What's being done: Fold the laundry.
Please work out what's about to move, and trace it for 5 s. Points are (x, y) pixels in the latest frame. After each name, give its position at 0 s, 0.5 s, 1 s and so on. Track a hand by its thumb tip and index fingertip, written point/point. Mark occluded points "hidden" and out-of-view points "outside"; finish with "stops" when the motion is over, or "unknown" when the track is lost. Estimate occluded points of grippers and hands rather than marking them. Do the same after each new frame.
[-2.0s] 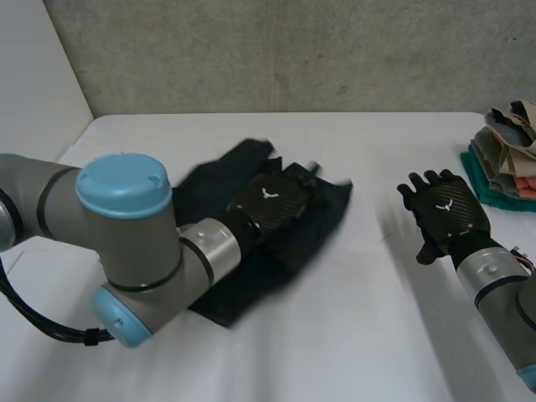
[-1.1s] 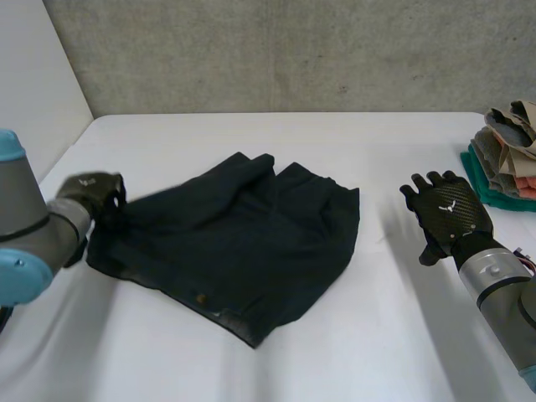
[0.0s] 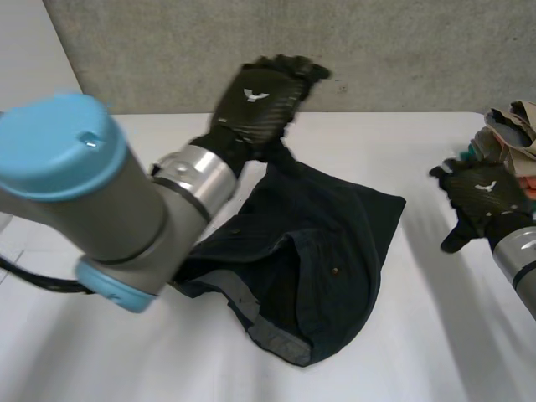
dark navy shorts: (297, 260) (296, 260) (293, 250) (366, 222) (373, 228) (373, 218) (381, 188) (368, 208) (368, 206) (289, 147) (218, 105)
left robot hand: (293, 168)/(327, 74) (178, 220)/(193, 149) (180, 227)/(194, 155) (177, 221)/(192, 146) (184, 219)/(200, 143) (197, 228)/(214, 152) (240, 255)/(251, 196) (221, 279)/(229, 215) (226, 247)/(235, 213) (107, 88)/(118, 67) outside
right robot hand: (446, 248)/(432, 173) (345, 352)/(325, 255) (332, 333)/(317, 289) (480, 193)/(463, 159) (447, 211)/(419, 155) (402, 260)/(392, 228) (400, 99)/(388, 82) (392, 102)/(379, 87) (391, 101)/(378, 86) (404, 80)/(389, 57) (487, 13)/(474, 2)

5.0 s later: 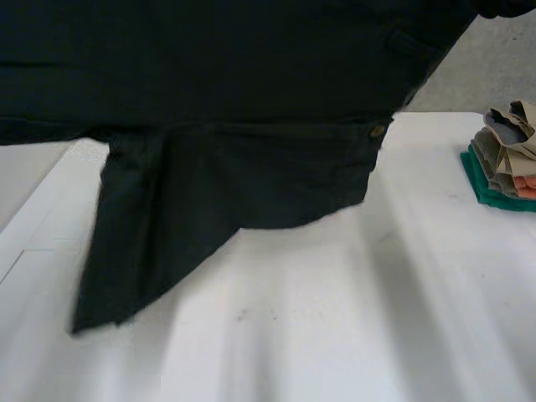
dark navy shorts: (218, 105) (264, 205) (268, 247) (255, 243) (250, 243) (249, 243) (253, 247) (255, 249) (256, 248) (289, 293) (298, 229)
left robot hand: outside (174, 74)/(178, 49) (204, 156)/(214, 75) (158, 188)/(166, 120) (167, 207)/(178, 135) (156, 342)/(178, 276) (157, 355)/(174, 312) (165, 366)/(184, 322) (167, 360)/(186, 325) (174, 400)/(188, 377) (210, 194)/(221, 174)
right robot hand: (487, 13)/(474, 2) (384, 111)/(372, 87) (376, 182)/(355, 109) (378, 255)/(353, 183) (382, 301)/(352, 229) (368, 283)/(343, 248) (385, 284)/(358, 243) (395, 283)/(369, 240) (397, 285)/(368, 241) (444, 352)/(413, 318) (404, 218)/(391, 191)

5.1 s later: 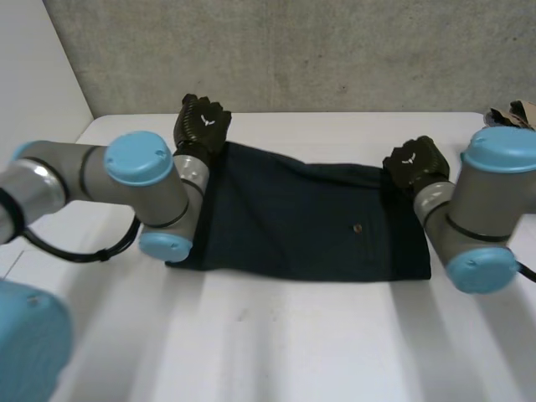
dark navy shorts: (300, 216) (306, 222) (303, 221) (332, 223) (319, 228) (305, 239) (306, 241) (304, 238) (301, 232) (312, 218) (456, 42)
left robot hand: (218, 152)/(228, 134) (223, 171)/(240, 101) (211, 228)/(228, 147) (211, 218)/(221, 138) (224, 204)/(237, 124) (266, 204)/(284, 131) (262, 250)/(285, 186) (285, 238)/(343, 144) (289, 250)/(355, 153) (291, 247)/(354, 152) (280, 233)/(342, 135)
right robot hand: (396, 191)/(386, 166) (397, 191)/(381, 126) (410, 261)/(397, 222) (388, 228)/(376, 198) (316, 216)/(304, 169) (357, 214)/(343, 143) (353, 254)/(337, 194) (354, 255)/(339, 178) (325, 255)/(311, 211) (342, 228)/(327, 188) (502, 21)/(487, 3)

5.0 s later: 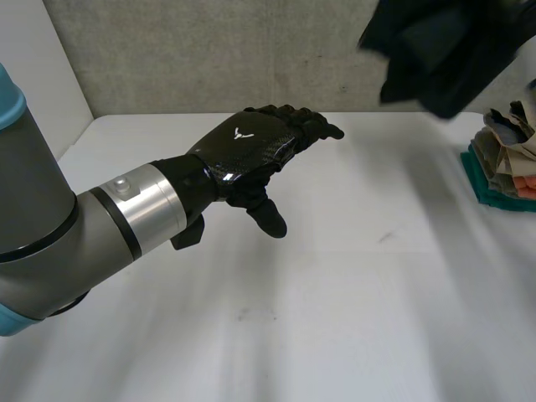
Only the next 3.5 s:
dark navy shorts: (456, 42) (486, 72) (516, 101) (526, 117) (526, 120) (519, 130) (517, 132) (515, 134)
left robot hand: (280, 233)/(342, 135) (283, 237)/(344, 139) (285, 241)/(346, 143) stops

